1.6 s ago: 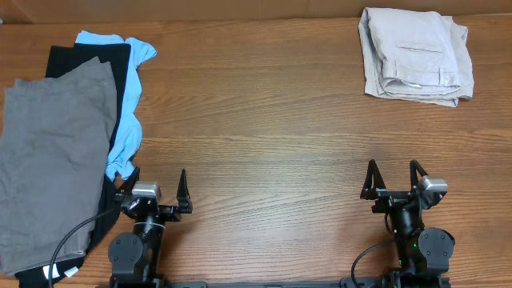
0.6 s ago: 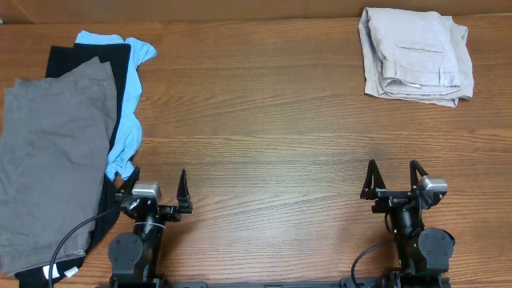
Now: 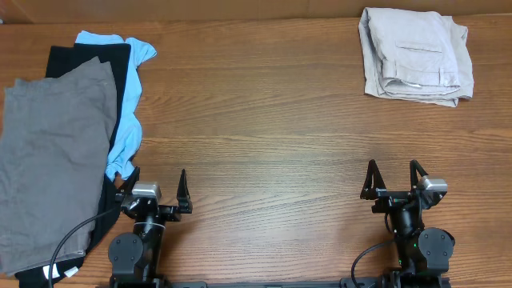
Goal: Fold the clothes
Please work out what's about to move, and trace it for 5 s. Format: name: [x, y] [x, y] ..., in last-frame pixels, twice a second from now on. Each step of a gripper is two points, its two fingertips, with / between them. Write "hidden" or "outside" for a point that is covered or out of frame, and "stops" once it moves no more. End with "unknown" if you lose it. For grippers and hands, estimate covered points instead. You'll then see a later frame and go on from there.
robot's left gripper: [140, 168]/[183, 170] [140, 168]/[183, 170] [140, 168]/[183, 170] [140, 168]/[183, 170] [140, 168]/[183, 170] [140, 168]/[183, 170] [140, 168]/[183, 170] [140, 168]/[183, 170] [140, 168]/[183, 170] [140, 162]/[185, 168] [134, 122]/[182, 130]
robot's right gripper: [372, 163]/[411, 163] [372, 163]/[411, 163] [372, 163]/[411, 163] [372, 163]/[411, 163] [372, 163]/[411, 163] [372, 163]/[411, 163] [372, 163]/[411, 163] [372, 163]/[411, 163] [372, 163]/[411, 163] [375, 162]/[417, 159] [388, 153]/[435, 150]

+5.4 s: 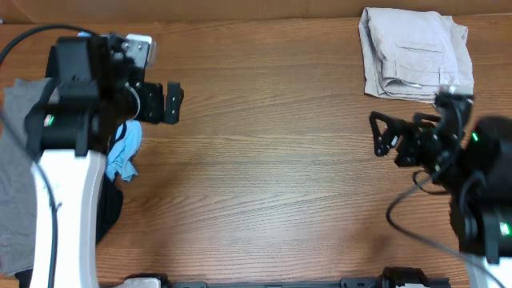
grey shorts: [53, 164] [53, 164] [53, 164] [66, 159] [131, 133] [180, 124] [219, 120] stops
robot's left gripper: [135, 87]/[181, 93] [91, 112]/[128, 109] [92, 136]/[115, 134] [103, 137]/[103, 137] [170, 82]/[170, 82] [247, 86]/[247, 86] [235, 84]/[269, 98] [174, 62]/[216, 70] [137, 107]/[172, 102] [157, 149]/[184, 143] [159, 154]/[181, 149]
robot's right gripper: [371, 119]/[411, 119] [347, 116]/[379, 122] [344, 118]/[375, 124] [346, 118]/[373, 123] [351, 120]/[376, 126] [369, 120]/[392, 131] [385, 124]/[408, 138] [383, 156]/[408, 169] [346, 155]/[372, 160] [337, 155]/[363, 160] [338, 154]/[365, 159]

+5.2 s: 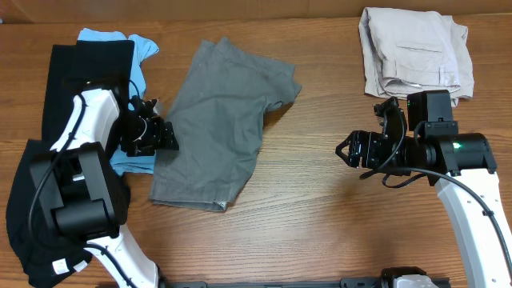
grey shorts: [221, 122] [221, 121] [226, 123] [243, 132] [265, 138] [288, 144] [306, 149] [306, 149] [291, 143] [266, 134] [259, 134]
robot's left gripper: [156, 153]/[178, 147] [166, 158]/[168, 158] [193, 112]/[193, 112] [328, 134]/[328, 134] [347, 140]/[372, 174] [226, 82]/[265, 96] [222, 129]/[252, 135] [231, 155]/[232, 155] [214, 137]/[214, 137] [182, 124]/[196, 124] [156, 98]/[189, 96]
robot's right gripper: [338, 154]/[365, 159] [338, 154]/[365, 159] [340, 153]/[366, 158] [434, 106]/[461, 125] outside [471, 132]/[497, 156] [410, 140]/[437, 156] [387, 148]/[412, 162] [370, 158]/[394, 173] [370, 159]/[394, 174] [378, 174]/[404, 192]

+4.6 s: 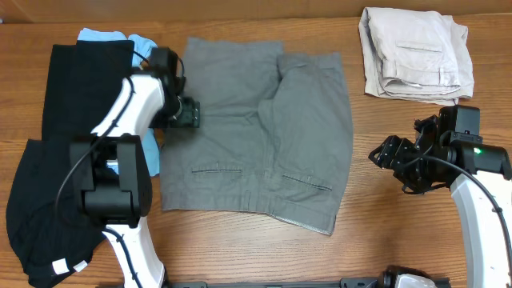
grey shorts: [259, 134] [259, 134] [258, 134] [258, 134] [258, 134] [258, 134] [258, 133] [259, 133] [270, 118] [297, 118] [294, 155]
robot's left gripper: [169, 125]/[196, 123] [156, 104]/[188, 102] [163, 143]/[195, 141] [152, 181]/[186, 177] [139, 180]/[170, 173] [139, 183]/[174, 176] [158, 187]/[183, 181] [176, 194]/[177, 194] [174, 142]/[174, 142] [146, 55]/[147, 55] [115, 91]/[115, 91]
robot's right gripper: [370, 158]/[394, 174] [380, 184]/[407, 203] [355, 196]/[381, 213] [311, 207]/[340, 218] [321, 211]/[326, 214] [321, 210]/[322, 210] [322, 210]/[322, 210] [320, 207]/[320, 207] [344, 167]/[345, 167] [437, 122]/[438, 122] [447, 144]/[448, 144]

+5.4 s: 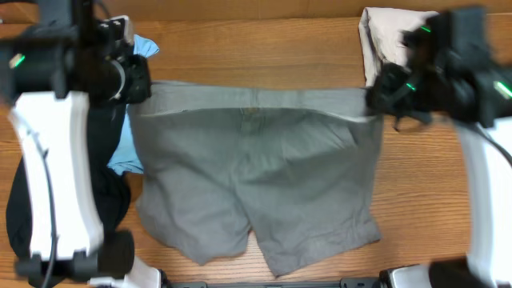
grey shorts: [258, 169] [260, 149] [261, 141] [261, 141] [261, 141] [261, 141] [262, 141] [268, 144] [290, 154] [302, 159] [302, 159]
robot's left gripper: [147, 88]/[147, 88] [153, 43]/[188, 38] [156, 28]/[196, 26] [153, 39]/[195, 42] [145, 38]/[188, 41] [158, 35]/[201, 40] [162, 33]/[205, 39] [175, 40]/[215, 46] [176, 31]/[216, 39] [190, 70]/[222, 81] [202, 84]/[222, 91]
robot's right gripper: [370, 99]/[370, 99] [323, 40]/[356, 48] [331, 87]/[369, 97] [295, 119]/[335, 127] [300, 174]/[334, 183] [315, 191]/[315, 191] [328, 198]/[328, 198] [349, 192]/[349, 192] [399, 196]/[400, 198] [406, 158]/[421, 174] [389, 154]/[407, 167]

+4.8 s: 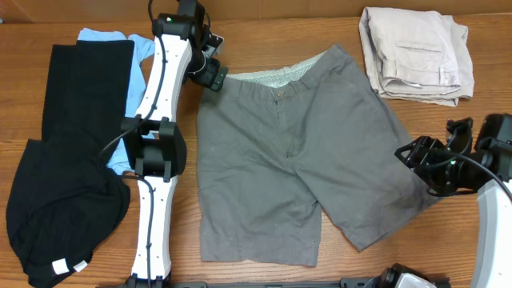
grey shorts: [302, 159] [302, 159] [250, 151] [236, 147] [234, 146] [234, 146] [233, 145] [238, 143] [249, 144] stops
robot's left gripper: [194, 76]/[221, 86] [214, 90]/[215, 90] [148, 104]/[149, 104] [124, 94]/[142, 82] [87, 27]/[123, 18] [120, 16]/[160, 19] [120, 13]/[160, 17] [142, 19]/[179, 23] [161, 29]/[193, 32] [131, 21]/[172, 26] [117, 13]/[163, 20]
robot's right gripper: [395, 155]/[413, 169] [388, 154]/[406, 167] [355, 145]/[373, 154] [323, 162]/[341, 171] [313, 194]/[313, 194] [319, 197]/[319, 197] [313, 187]/[313, 187] [344, 159]/[344, 159] [372, 146]/[375, 148] [348, 141]/[367, 149] [298, 199]/[323, 202]

